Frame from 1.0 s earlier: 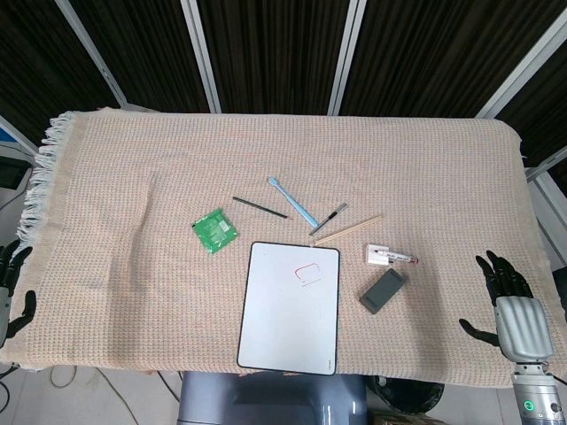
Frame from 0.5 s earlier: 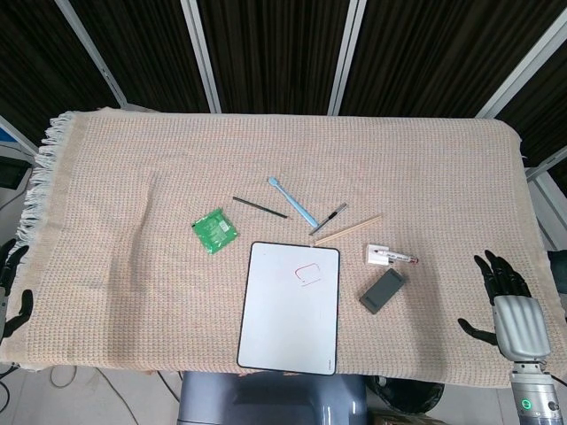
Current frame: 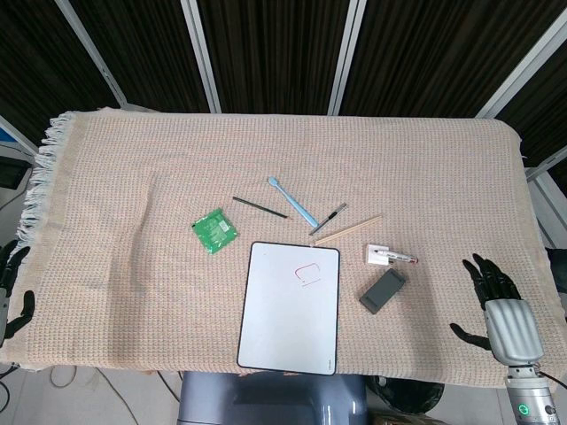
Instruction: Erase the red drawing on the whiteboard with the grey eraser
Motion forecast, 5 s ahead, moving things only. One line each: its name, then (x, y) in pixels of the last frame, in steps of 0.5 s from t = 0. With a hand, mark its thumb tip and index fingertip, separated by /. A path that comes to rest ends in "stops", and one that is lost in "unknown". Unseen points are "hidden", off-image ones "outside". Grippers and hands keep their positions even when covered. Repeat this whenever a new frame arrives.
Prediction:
grey eraser: (382, 290) (382, 290) (382, 290) (382, 290) (382, 290) (382, 290) (380, 289) (369, 285) (329, 273) (297, 265) (288, 262)
left robot hand: (29, 291)/(29, 247) (27, 291)/(27, 246) (24, 289)/(22, 245) (22, 289)/(20, 244) stops
right robot hand: (450, 325)/(463, 260) (422, 319)/(408, 260) (398, 315)/(369, 267) (390, 311)/(362, 276) (387, 308)/(362, 281) (382, 307)/(360, 284) (380, 304)/(362, 285) (369, 300)/(351, 281) (329, 288)/(312, 267) (296, 279)/(278, 259) (287, 277)/(269, 253)

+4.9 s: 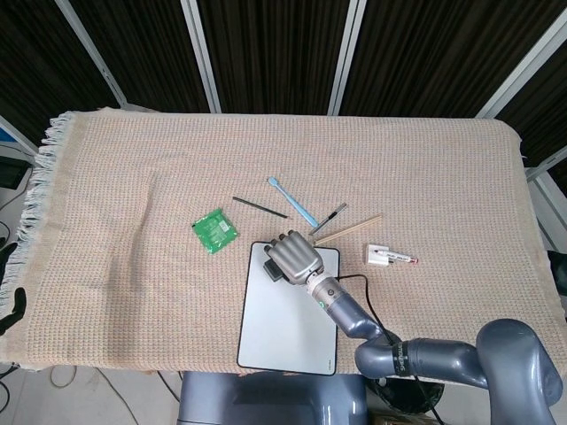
grey eraser: (286, 261) (296, 263) (306, 273) (318, 283) (324, 264) (336, 249) (373, 251) (387, 276) (389, 284) stops
right robot hand: (285, 276)/(268, 253) (293, 278)/(276, 254) (303, 288)/(285, 264) (315, 298)/(297, 275) (320, 279)/(304, 255) (331, 263)/(317, 238) (368, 265)/(358, 238) (381, 290)/(372, 263) (382, 297)/(374, 270) (380, 297)/(375, 268) (385, 307)/(370, 251)

